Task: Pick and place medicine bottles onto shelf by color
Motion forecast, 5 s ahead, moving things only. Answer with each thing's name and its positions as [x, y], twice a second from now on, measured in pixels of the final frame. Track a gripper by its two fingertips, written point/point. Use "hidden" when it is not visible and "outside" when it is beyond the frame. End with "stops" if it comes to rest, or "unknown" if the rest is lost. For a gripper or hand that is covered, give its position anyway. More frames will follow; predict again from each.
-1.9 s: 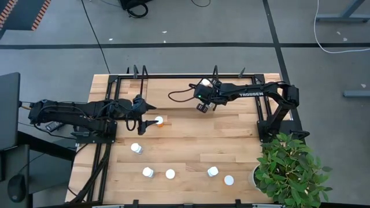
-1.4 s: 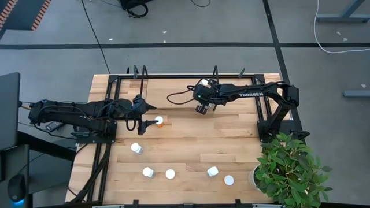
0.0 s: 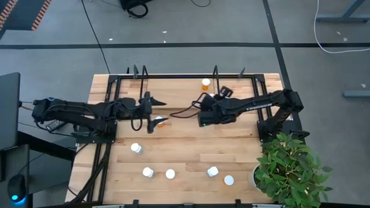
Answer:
robot's left gripper: [167, 104]/[169, 118] [183, 95]/[186, 108] [205, 91]/[207, 102] [213, 88]/[213, 100] [212, 91]/[213, 102] [212, 92]/[213, 103] [212, 93]/[213, 102] [211, 94]/[212, 100] [208, 94]/[208, 101] [207, 94]/[207, 101] [205, 92]/[206, 102]
robot's right gripper: [212, 99]/[214, 97] [231, 91]/[234, 89] [239, 90]/[242, 89] [240, 88]/[243, 87] [241, 86]/[246, 84] stops

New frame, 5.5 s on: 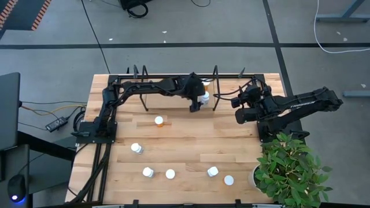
robot's left gripper: [202, 93]/[203, 104] [178, 103]/[179, 115] [163, 116]/[164, 128] [156, 115]/[159, 126] [157, 115]/[160, 127] [158, 116]/[160, 127] [160, 118]/[161, 125] [170, 107]/[171, 113] [162, 114]/[164, 123] [161, 116]/[164, 127] [162, 117]/[163, 125]
robot's right gripper: [239, 87]/[247, 84] [236, 89]/[244, 84] [220, 107]/[226, 98] stops

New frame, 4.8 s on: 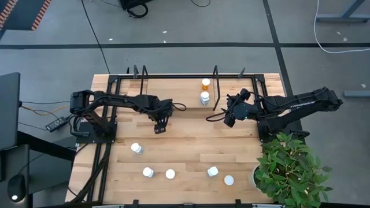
robot's left gripper: [162, 116]/[164, 126] [162, 117]/[164, 125] [174, 102]/[175, 110] [185, 86]/[186, 94] [186, 82]/[188, 89] [190, 81]/[191, 88] [190, 80]/[192, 88] [191, 83]/[193, 90] [190, 81]/[192, 88] stops

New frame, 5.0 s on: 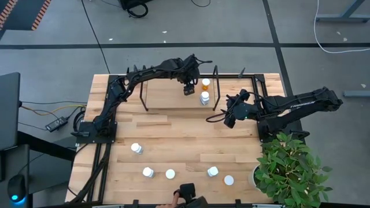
robot's left gripper: [190, 79]/[192, 88] [187, 79]/[189, 87] [174, 95]/[176, 105] [178, 119]/[178, 130] [179, 134]/[179, 144] [162, 148]/[164, 158] [152, 162]/[152, 173] [147, 165]/[147, 179] [148, 164]/[148, 176] [149, 164]/[149, 174] [153, 162]/[153, 170]
robot's right gripper: [221, 110]/[226, 101] [221, 110]/[226, 101] [222, 113]/[227, 104] [222, 116]/[226, 107] [222, 117]/[226, 108] [222, 122]/[225, 112] stops

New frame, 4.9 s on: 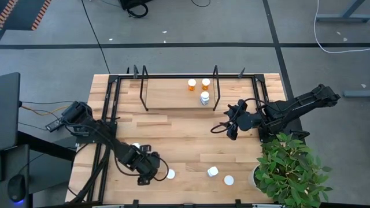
robot's left gripper: [152, 163]/[152, 172] [165, 146]/[165, 154] [182, 101]/[184, 108] [189, 94]/[190, 101] [190, 94]/[191, 101] [191, 95]/[192, 102] [191, 96]/[192, 103] [191, 95]/[192, 104] [191, 93]/[192, 103] [191, 93]/[193, 103] [186, 100]/[188, 110]

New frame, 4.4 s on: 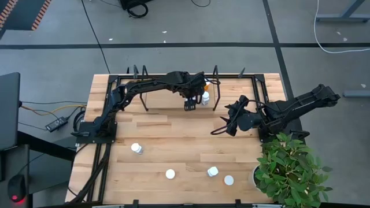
robot's left gripper: [192, 92]/[193, 102] [186, 98]/[188, 108] [179, 114]/[180, 122] [152, 132]/[155, 139] [140, 137]/[146, 149] [131, 139]/[140, 149] [131, 144]/[140, 153] [132, 146]/[138, 152] [150, 131]/[154, 139] [165, 95]/[169, 104] [170, 81]/[174, 89]
robot's right gripper: [220, 117]/[225, 107] [220, 117]/[225, 108] [220, 120]/[225, 111] [222, 129]/[226, 120] stops

